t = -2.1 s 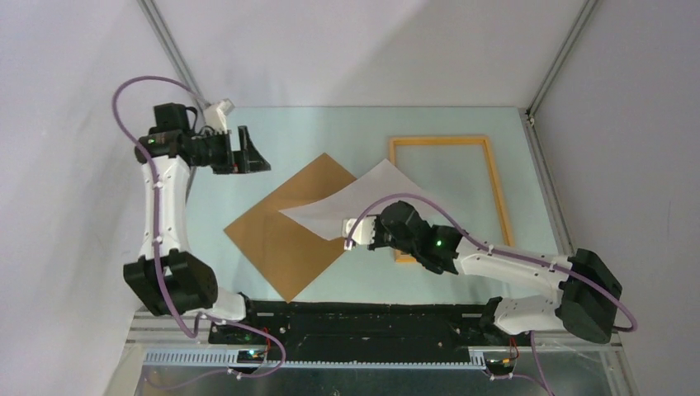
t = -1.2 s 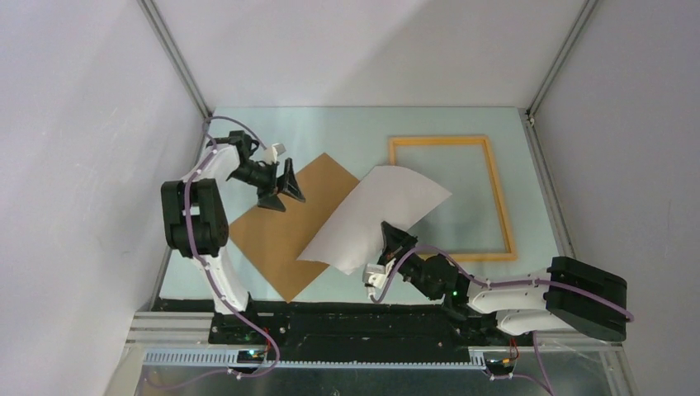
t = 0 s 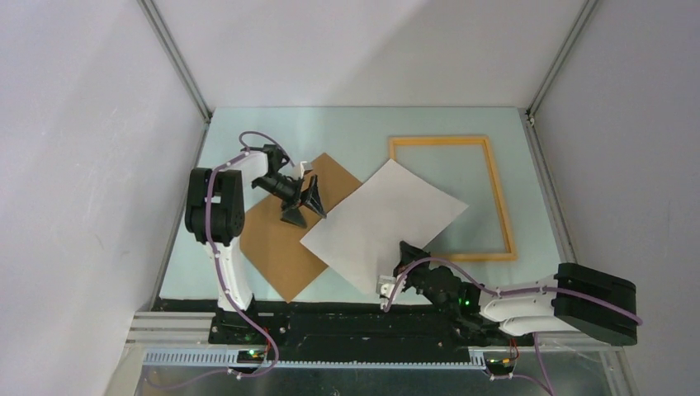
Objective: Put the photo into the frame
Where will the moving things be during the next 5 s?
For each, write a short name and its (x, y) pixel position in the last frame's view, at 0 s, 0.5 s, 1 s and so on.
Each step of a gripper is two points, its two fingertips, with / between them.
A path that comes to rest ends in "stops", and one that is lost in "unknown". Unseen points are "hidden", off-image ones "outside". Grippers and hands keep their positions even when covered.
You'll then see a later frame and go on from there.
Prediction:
white photo sheet: (384, 224) (399, 225) (400, 225) (400, 225) (400, 226) (401, 226) (399, 227) (395, 228) (393, 228) (393, 227) (394, 213)
robot's left gripper: (308, 226)/(326, 217) (308, 226)/(328, 218) (319, 200)/(338, 196) (355, 176)/(374, 177) (366, 181)/(384, 182) (382, 188)/(397, 190) (380, 194)/(390, 194) (374, 191)/(381, 189) (372, 198)/(377, 195) (376, 201)/(376, 201) (378, 185)/(378, 185)
robot's right gripper: (400, 242)/(400, 242) (414, 255)/(414, 255) (415, 258)/(415, 241) (418, 261)/(419, 239) (422, 266)/(422, 244) (423, 266)/(423, 244) (424, 265)/(424, 243) (424, 264)/(425, 243) (424, 264)/(425, 243) (424, 264)/(425, 243) (432, 259)/(436, 235)

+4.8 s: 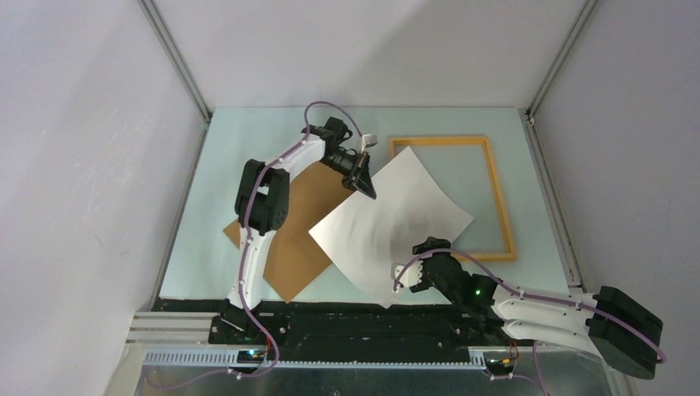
white photo sheet: (393, 225) (397, 185) (398, 168) (399, 178) (396, 179) (397, 178) (400, 183) (399, 184) (400, 185) (411, 184) (422, 184)
wooden picture frame: (448, 198) (452, 191) (452, 191) (452, 191) (452, 191) (452, 191) (452, 191) (452, 191) (440, 191) (433, 190) (431, 190)
robot's left gripper: (376, 197)/(376, 197) (382, 156)/(382, 156) (382, 141)/(382, 141) (375, 158)/(375, 158) (368, 163)/(368, 163) (365, 167)/(365, 167) (367, 170)/(367, 170) (366, 173)/(366, 173) (366, 176)/(366, 176) (381, 161)/(381, 161) (394, 166)/(394, 166)
robot's right gripper: (427, 262)/(429, 238) (448, 252)/(458, 227) (452, 253)/(466, 227) (453, 236)/(472, 211) (473, 189)/(503, 176) (500, 177)/(528, 179) (496, 182)/(520, 187) (485, 186)/(506, 193) (475, 193)/(494, 199) (468, 198)/(487, 203) (467, 198)/(486, 204)

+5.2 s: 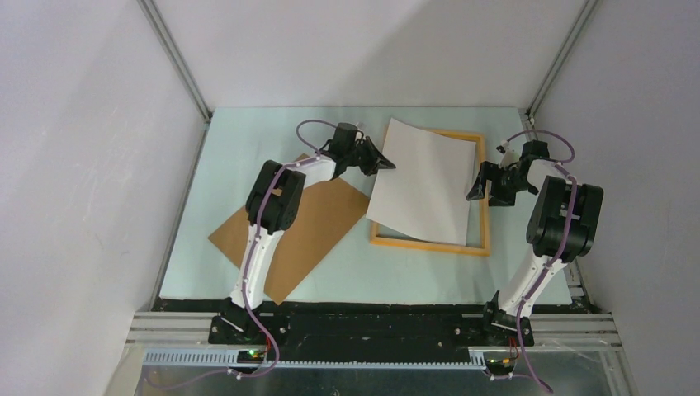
robot's left gripper: (395, 166)/(395, 166) (396, 164)/(396, 164) (400, 173)/(400, 173) (401, 173)/(401, 173) (400, 176)/(400, 176) (401, 177)/(403, 174) (398, 179)/(406, 169) (389, 181)/(405, 167) (382, 176)/(400, 164) (366, 174)/(388, 168) (339, 172)/(363, 175)
robot's right gripper: (467, 198)/(486, 204) (467, 198)/(486, 204) (468, 198)/(486, 204) (468, 198)/(486, 204) (468, 197)/(486, 204) (468, 198)/(486, 204) (468, 198)/(486, 204) (468, 198)/(486, 205) (468, 200)/(487, 207) (475, 193)/(496, 197) (449, 204)/(472, 196)

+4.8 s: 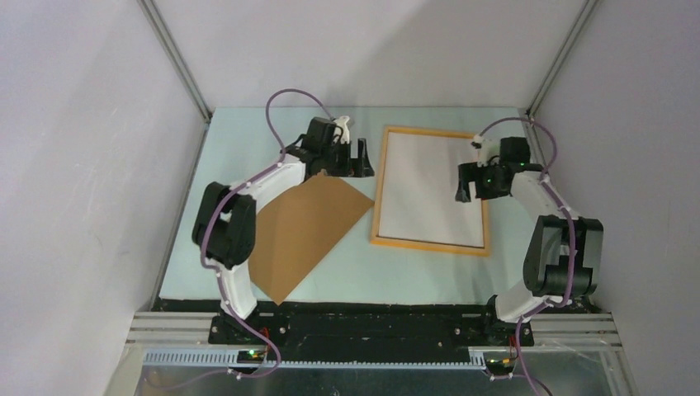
robot's left gripper: (348, 172)/(372, 173) (310, 177)/(335, 183) (285, 172)/(311, 174) (277, 175)/(303, 176) (273, 176)/(299, 176) (265, 180)/(291, 178) (251, 184)/(278, 182) (240, 199)/(266, 195) (237, 204)/(264, 200) (238, 199)/(264, 195) (244, 200)/(268, 196)
robot's right gripper: (457, 198)/(481, 194) (436, 211)/(457, 197) (429, 217)/(449, 200) (426, 220)/(445, 202) (426, 219)/(444, 201) (426, 217)/(446, 200) (419, 208)/(440, 190) (375, 213)/(391, 190) (369, 226)/(382, 202) (378, 222)/(391, 199) (367, 226)/(378, 202)

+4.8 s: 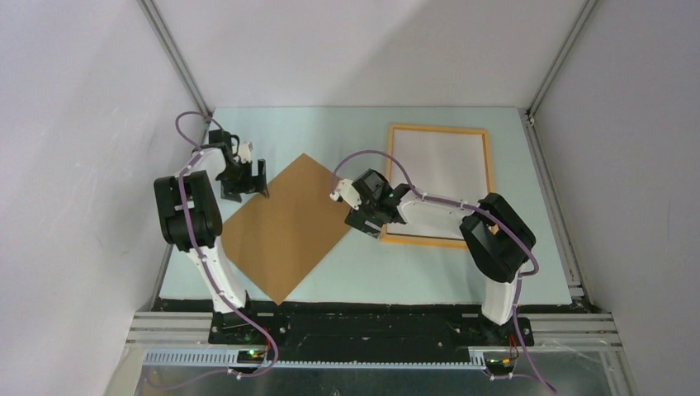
brown backing board: (290, 223) (290, 223) (298, 222) (308, 221) (311, 221) (310, 221) (310, 220) (313, 215) (316, 207) (323, 203) (329, 202)
robot's left gripper: (242, 201)/(267, 197) (246, 203)/(270, 199) (258, 216)/(279, 211) (259, 222)/(280, 215) (255, 216)/(277, 208) (255, 215)/(277, 207) (262, 212)/(282, 204) (267, 212)/(285, 205) (271, 188)/(286, 185) (282, 181)/(294, 184) (297, 185)/(308, 193)
robot's right gripper: (371, 227)/(382, 203) (360, 216)/(371, 192) (368, 192)/(382, 171) (358, 188)/(376, 171) (353, 206)/(372, 199) (347, 223)/(366, 217) (345, 223)/(363, 218) (349, 220)/(367, 216) (353, 215)/(370, 215) (356, 212)/(368, 214) (361, 212)/(368, 212)

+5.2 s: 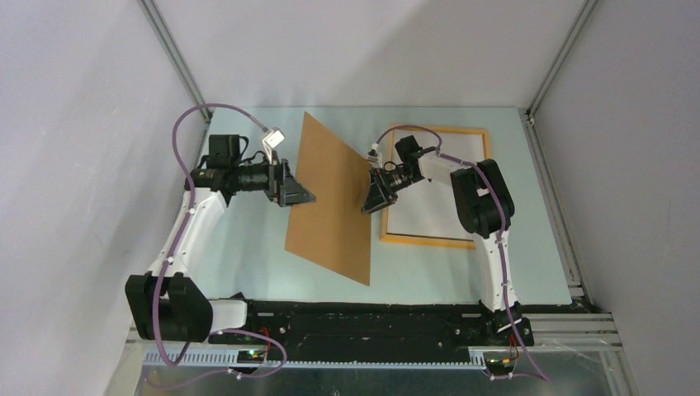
brown backing board: (331, 201) (332, 200) (331, 198) (321, 193) (311, 191) (314, 190) (328, 191) (345, 193) (360, 194) (373, 193) (386, 192)
robot's left gripper: (305, 189)/(316, 198) (303, 177)/(316, 181) (314, 174)/(315, 174) (306, 168)/(306, 168) (294, 163)/(294, 163) (304, 163)/(308, 164) (318, 169)/(336, 175) (338, 179)/(355, 188) (338, 177)/(355, 188) (328, 175)/(346, 188) (306, 166)/(325, 175)
robot's right gripper: (361, 212)/(367, 213) (362, 212)/(368, 212) (364, 211)/(370, 211) (369, 193)/(377, 194) (357, 167)/(367, 169) (341, 155)/(351, 159) (338, 140)/(347, 146) (342, 136)/(355, 142) (351, 157)/(366, 161) (372, 174)/(372, 174) (400, 173)/(400, 173)

